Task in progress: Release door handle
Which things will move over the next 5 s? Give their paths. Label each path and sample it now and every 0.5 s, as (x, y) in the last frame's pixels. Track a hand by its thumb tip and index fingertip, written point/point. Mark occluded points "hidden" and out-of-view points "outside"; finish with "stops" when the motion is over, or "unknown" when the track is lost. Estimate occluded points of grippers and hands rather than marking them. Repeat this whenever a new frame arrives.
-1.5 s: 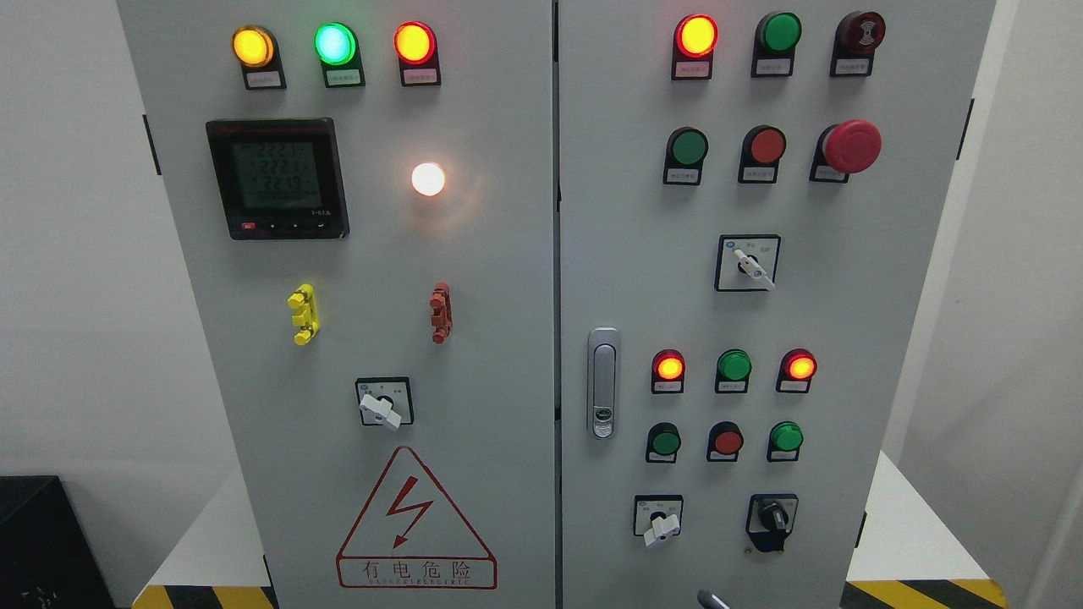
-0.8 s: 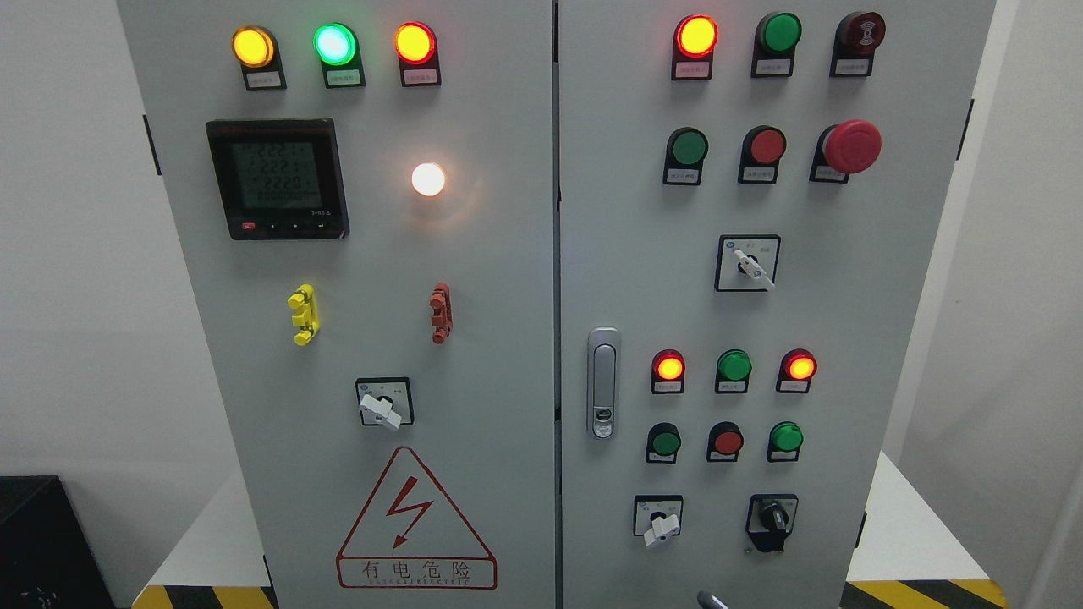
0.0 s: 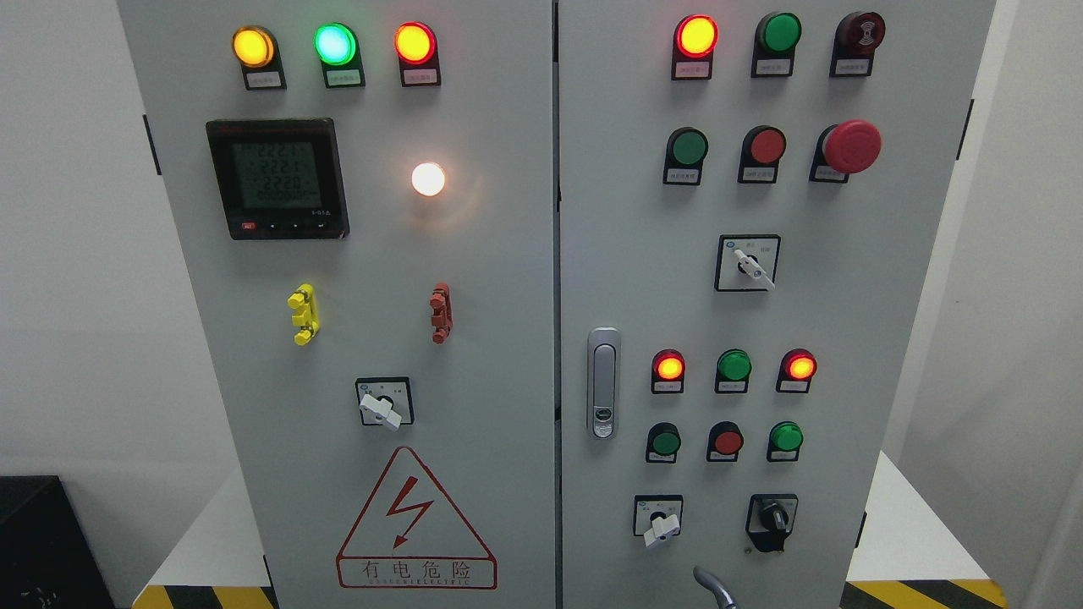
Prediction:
robot hand: (657, 607)/(697, 570) (636, 599)/(676, 540) (616, 589)/(654, 510) (596, 579)/(633, 481) (584, 555)/(619, 459) (569, 541)/(603, 443) (557, 526)/(592, 430) (560, 513)/(594, 419) (562, 507)/(598, 415) stops

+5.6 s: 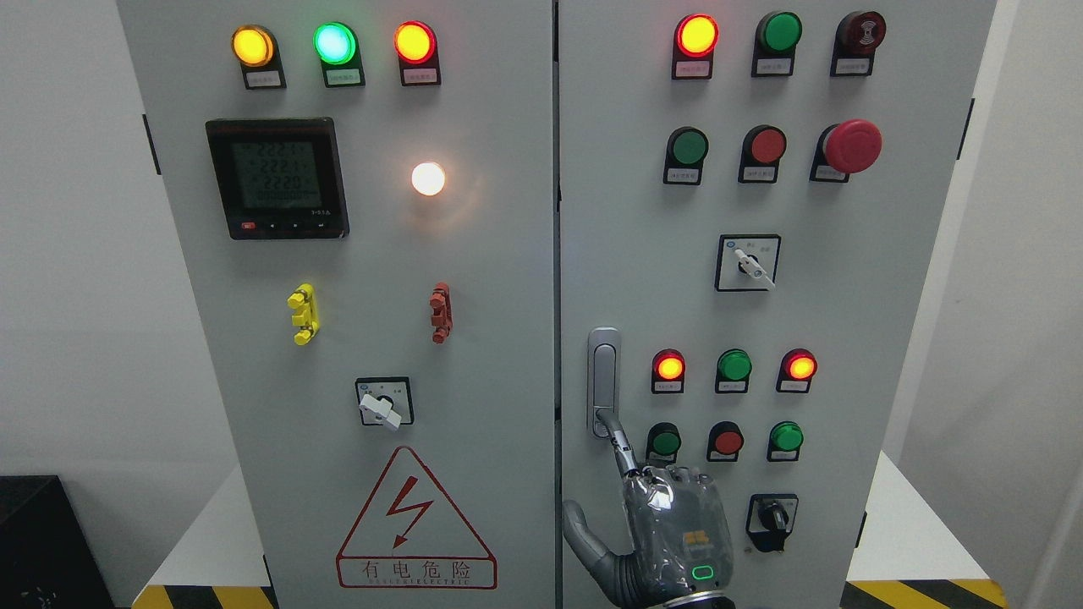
robot hand: (569, 502)/(601, 411) (567, 506)/(601, 413) (567, 510)/(601, 415) (569, 514)/(603, 416) (571, 517)/(604, 417) (572, 520)/(606, 423) (572, 520)/(606, 423) (569, 518)/(607, 421) (567, 524)/(607, 449) (564, 534)/(606, 498) (572, 520)/(631, 516)

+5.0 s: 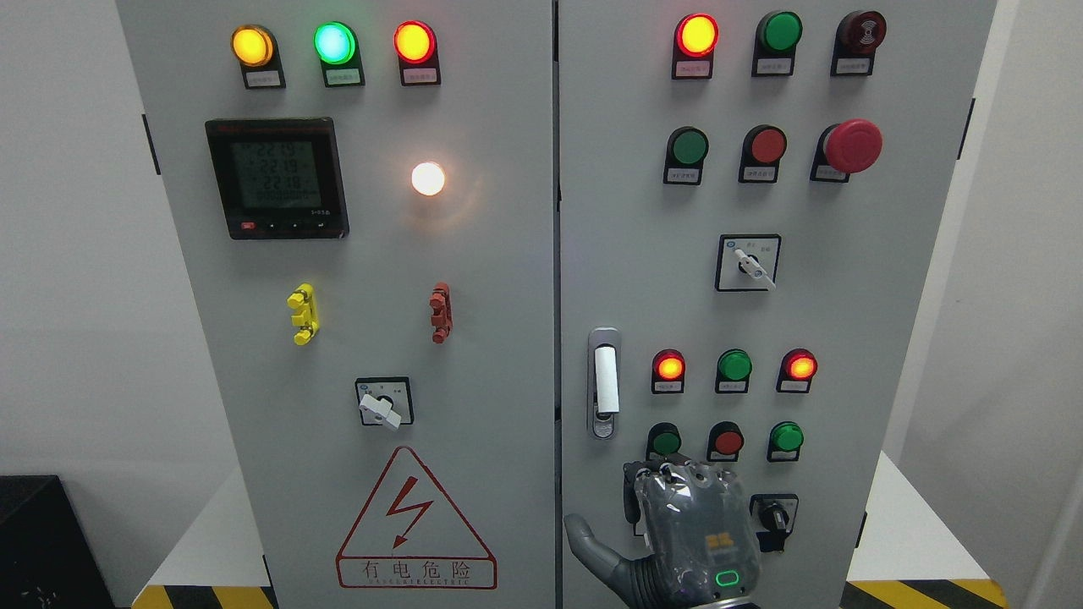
robot hand: (572, 519)/(631, 516) (584, 477)/(650, 479) (584, 433)/(651, 440) (578, 419)/(646, 427) (577, 416)/(643, 425) (576, 412)/(641, 422) (577, 408)/(642, 420) (583, 406)/(643, 423) (588, 408)/(643, 429) stops

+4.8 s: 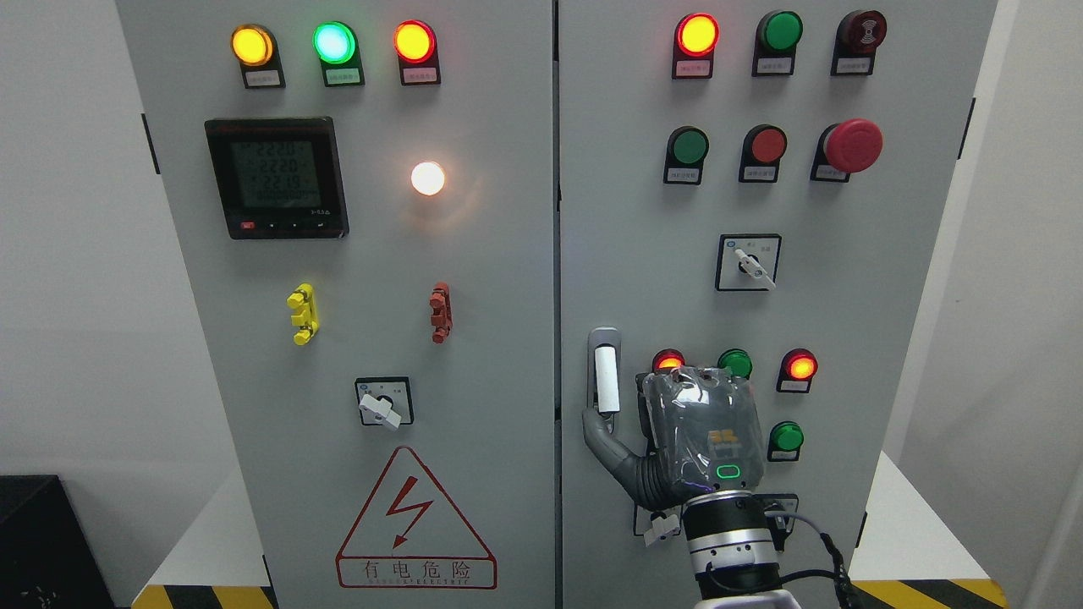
robot hand: (591, 409)/(646, 431) (596, 408)/(650, 433) (597, 406)/(651, 433) (600, 405)/(653, 433) (605, 404)/(656, 433) (609, 404)/(660, 433) (613, 404)/(663, 433) (618, 403)/(669, 432) (626, 400)/(675, 429) (633, 397)/(682, 425) (639, 393)/(686, 422)

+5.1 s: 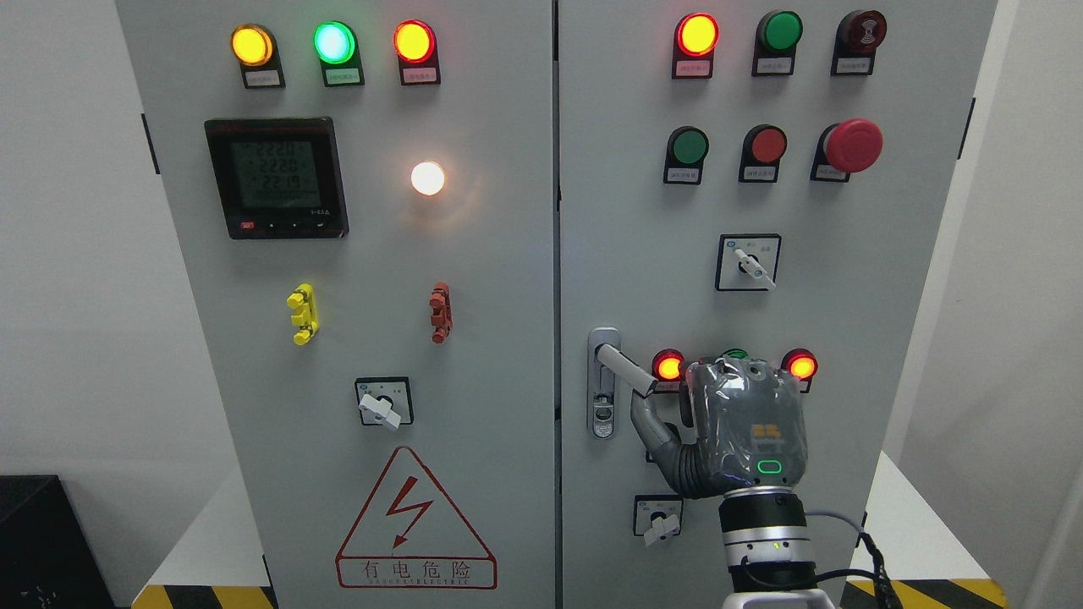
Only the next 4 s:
robot hand: (640, 392)/(687, 421) (641, 391)/(689, 420) (643, 387)/(690, 415) (643, 385)/(690, 413) (643, 382)/(690, 412) (644, 381)/(691, 412) (646, 394)/(694, 428) (678, 441)/(717, 446) (733, 460)/(766, 413)

